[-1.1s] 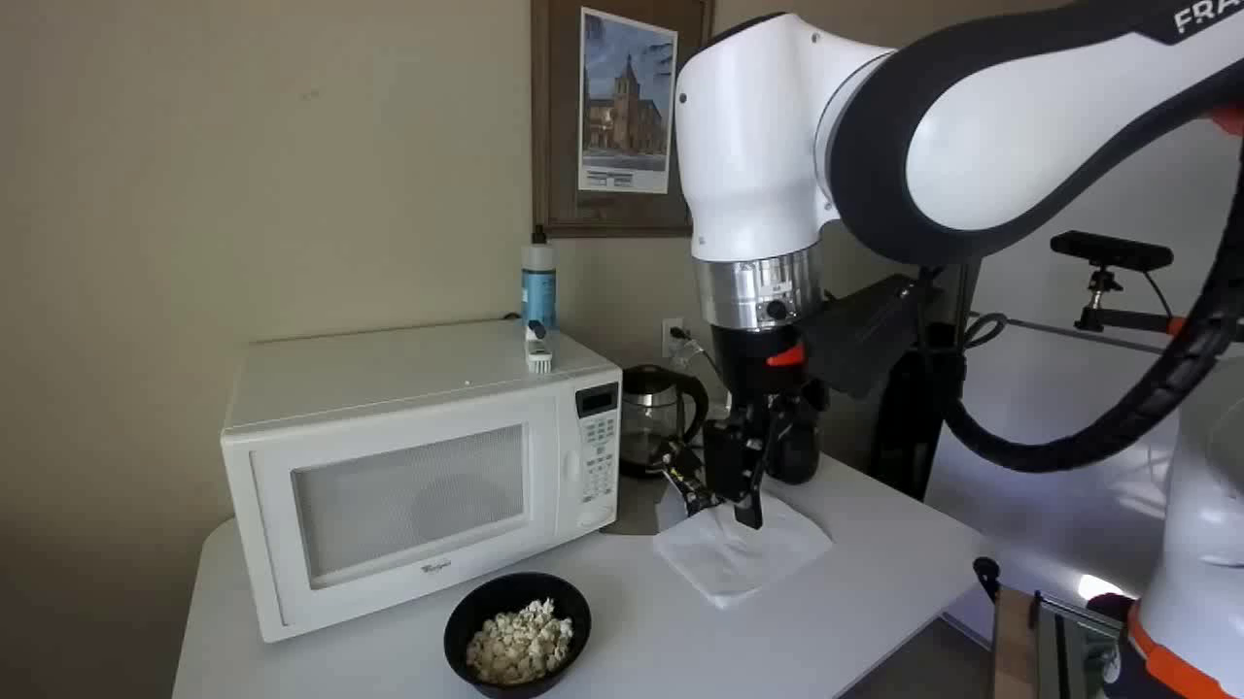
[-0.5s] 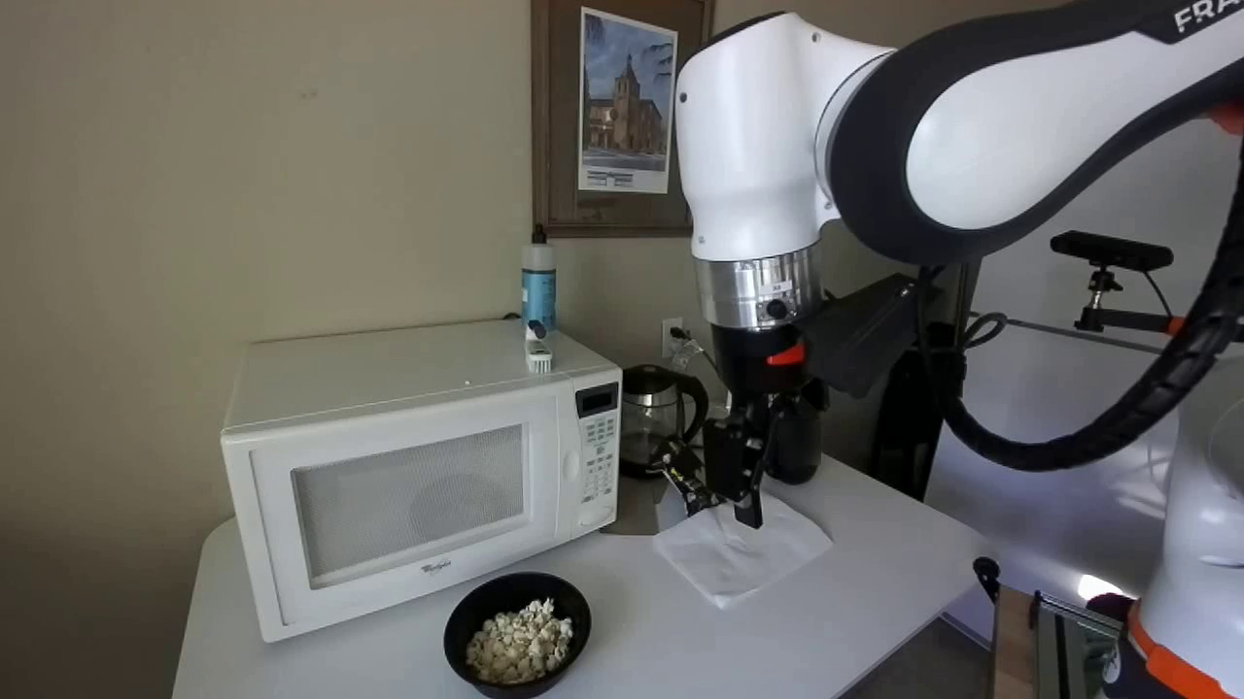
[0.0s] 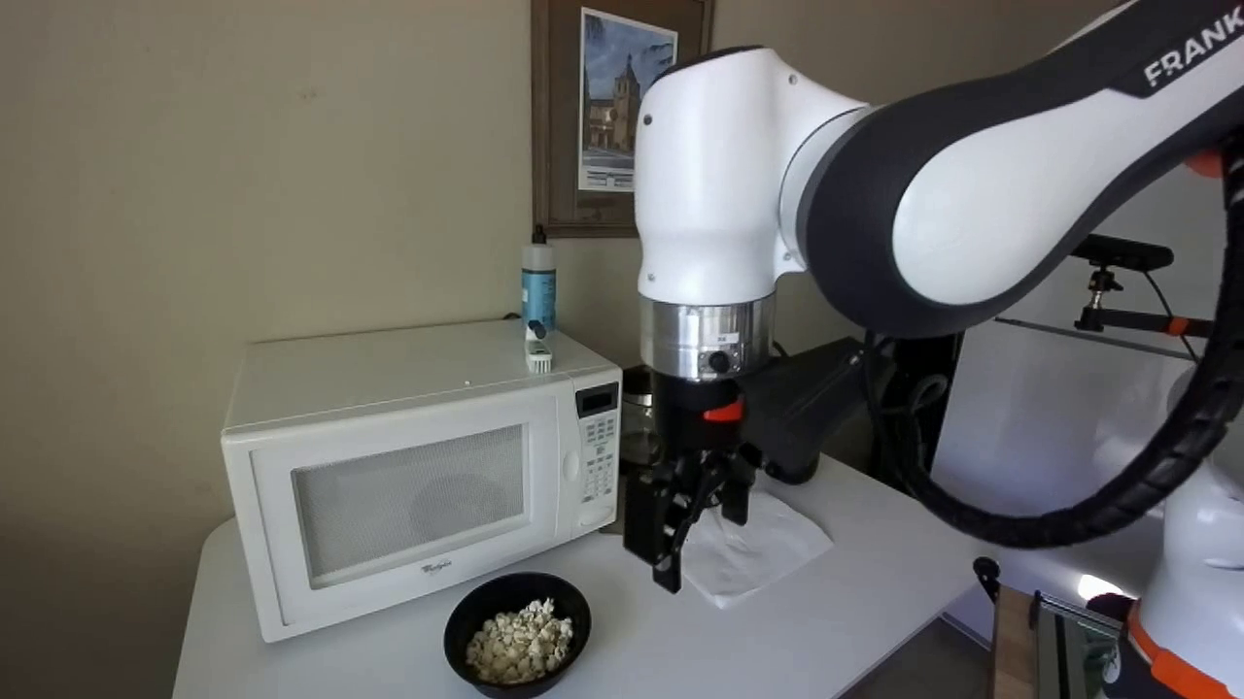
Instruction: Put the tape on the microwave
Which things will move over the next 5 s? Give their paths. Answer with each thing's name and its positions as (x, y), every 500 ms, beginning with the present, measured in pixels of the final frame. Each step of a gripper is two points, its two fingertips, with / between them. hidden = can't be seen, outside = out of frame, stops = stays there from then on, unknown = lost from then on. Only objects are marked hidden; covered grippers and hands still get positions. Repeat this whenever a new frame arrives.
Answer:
gripper: (731, 520)/(671, 581) (626, 637)/outside outside outside outside outside outside outside outside (350, 630)/(290, 642) (450, 412)/(399, 414)

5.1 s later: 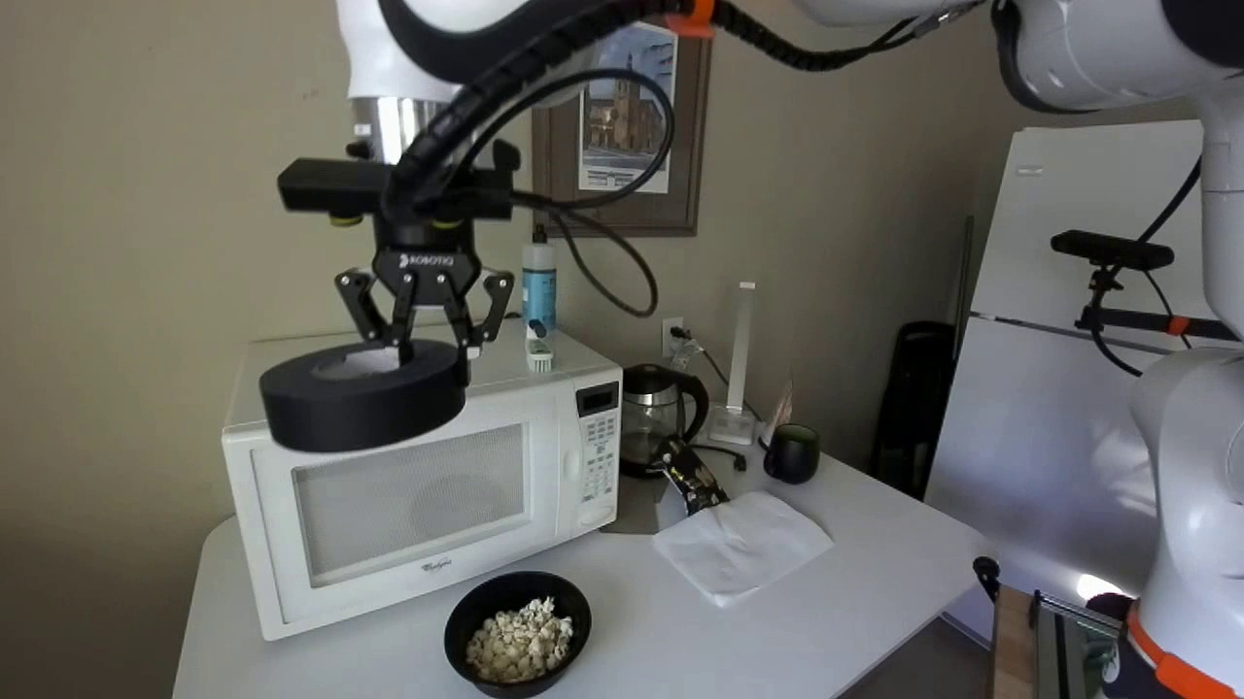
black tape roll: (363, 394) (414, 335) (389, 374) (386, 328) (394, 314) (392, 341) (387, 358) stops
gripper: (463, 387)/(414, 388) (493, 335)/(458, 330) (434, 395)/(412, 384) (419, 343)/(405, 327) (425, 338)/(410, 322) (426, 357)/(412, 341) (414, 387)/(400, 370) (415, 379)/(402, 361) (415, 364)/(393, 333) (438, 328)/(399, 302) (496, 250)/(432, 232)

